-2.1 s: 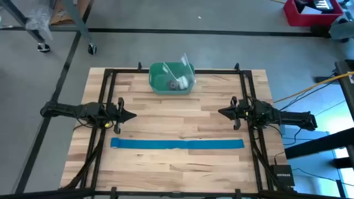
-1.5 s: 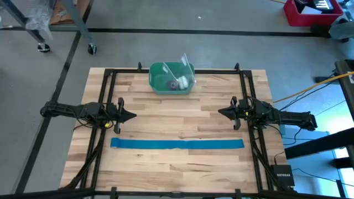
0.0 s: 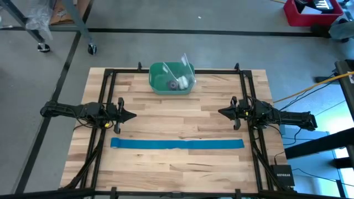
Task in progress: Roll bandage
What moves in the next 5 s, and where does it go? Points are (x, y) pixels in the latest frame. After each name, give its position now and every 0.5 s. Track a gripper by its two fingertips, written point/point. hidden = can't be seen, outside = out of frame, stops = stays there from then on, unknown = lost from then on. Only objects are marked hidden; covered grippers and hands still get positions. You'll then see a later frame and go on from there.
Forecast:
robot's left gripper: (137, 116)/(137, 116) (131, 106)/(131, 106) (143, 108)/(143, 108) (151, 128)/(151, 128) (127, 152)/(127, 152) (119, 164)/(119, 164) (113, 153)/(114, 155) (109, 147)/(113, 152) (110, 146)/(113, 150) (110, 142)/(114, 146) (111, 138)/(114, 140)

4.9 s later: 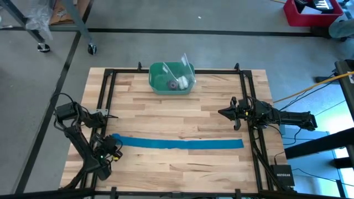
blue bandage: (177, 144) (181, 144) (185, 145) (187, 142) (189, 140) (192, 139) stops
robot's left gripper: (111, 138)/(114, 141) (111, 136)/(112, 137) (133, 142)/(133, 142) (153, 122)/(153, 122) (160, 108)/(160, 108) (179, 111)/(179, 111) (171, 112)/(171, 112) stops
robot's right gripper: (218, 112)/(218, 112) (218, 113)/(218, 112) (222, 112)/(222, 112) (218, 110)/(218, 109) (202, 100)/(202, 100) (206, 98)/(206, 98) (195, 120)/(195, 119) (184, 126)/(183, 118) (180, 133)/(178, 124) (175, 137)/(174, 130) (175, 135)/(174, 131)

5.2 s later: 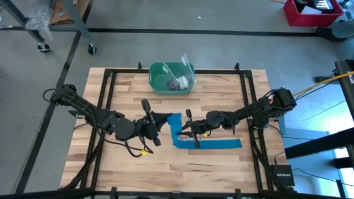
blue bandage: (194, 139) (192, 138) (191, 135) (188, 135) (183, 134) (180, 126) (179, 122) (179, 122) (179, 122) (180, 124) (181, 129)
robot's left gripper: (172, 115)/(172, 115) (170, 110)/(170, 110) (169, 102)/(169, 102) (169, 102)/(169, 103) (170, 103)/(170, 104) (172, 108)/(172, 109) stops
robot's right gripper: (175, 134)/(174, 133) (178, 135)/(178, 135) (179, 145)/(179, 145) (178, 144)/(178, 144) (173, 120)/(173, 120) (168, 101)/(168, 101) (169, 90)/(169, 90) (171, 102)/(172, 91) (177, 107)/(178, 95) (175, 106)/(177, 97) (190, 110)/(190, 101)

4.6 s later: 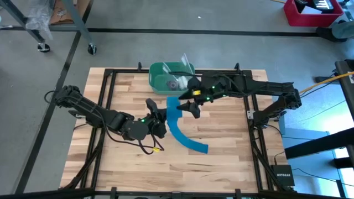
blue bandage: (180, 127) (181, 130) (182, 130) (180, 129) (178, 128) (184, 109) (179, 113) (178, 119) (178, 123) (178, 127) (178, 119)
robot's left gripper: (172, 109)/(172, 110) (172, 109)/(173, 110) (175, 110)/(175, 111) (176, 111)/(176, 111) (175, 110)/(175, 111) (173, 118)/(173, 118) (171, 133)/(171, 134) (170, 128)/(170, 128) (171, 127)/(171, 128) (170, 121)/(170, 122) (171, 108)/(172, 108)
robot's right gripper: (177, 107)/(180, 99) (196, 115)/(195, 104) (186, 129)/(187, 116) (174, 136)/(173, 127) (176, 140)/(176, 140) (187, 86)/(187, 86) (179, 87)/(179, 86) (182, 94)/(183, 85) (195, 113)/(193, 102) (204, 107)/(203, 96) (197, 124)/(196, 114)

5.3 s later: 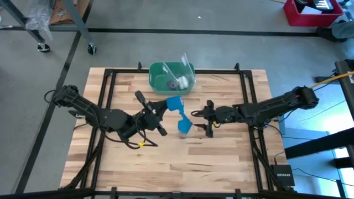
blue bandage: (179, 113) (179, 113) (179, 118) (177, 129) (175, 126) (177, 129) (181, 131) (182, 127) (182, 129) (182, 128) (183, 126)
robot's left gripper: (171, 100)/(172, 101) (171, 100)/(172, 101) (161, 110)/(161, 111) (152, 130)/(152, 131) (138, 129)/(138, 130) (147, 136)/(147, 137) (166, 115)/(166, 116) (168, 112)/(169, 113) (169, 112)/(169, 113) (174, 110)/(174, 111) (173, 105)/(173, 105)
robot's right gripper: (194, 125)/(194, 115) (183, 127)/(184, 121) (197, 122)/(197, 121) (208, 133)/(208, 132) (213, 128)/(213, 128) (209, 116)/(209, 114) (211, 121)/(210, 112) (186, 128)/(186, 118) (176, 129)/(176, 122) (177, 128)/(177, 127) (183, 138)/(183, 138)

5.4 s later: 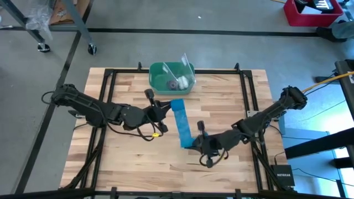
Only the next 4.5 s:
blue bandage: (183, 124) (182, 123) (180, 117) (179, 108) (179, 109) (178, 110) (178, 113) (181, 114) (185, 106) (189, 98)
robot's left gripper: (175, 101)/(175, 101) (177, 104)/(177, 104) (179, 110)/(179, 110) (179, 111)/(179, 112) (178, 109)/(178, 109) (176, 106)/(176, 107) (178, 106)/(178, 107) (179, 104)/(179, 104) (178, 103)/(178, 104) (178, 114)/(178, 115)
robot's right gripper: (185, 148)/(185, 148) (184, 136)/(184, 136) (178, 98)/(178, 98) (176, 96)/(177, 87) (185, 105)/(186, 93) (189, 108)/(190, 96) (190, 123)/(189, 111) (180, 129)/(179, 118) (184, 130)/(184, 130) (193, 84)/(193, 83)

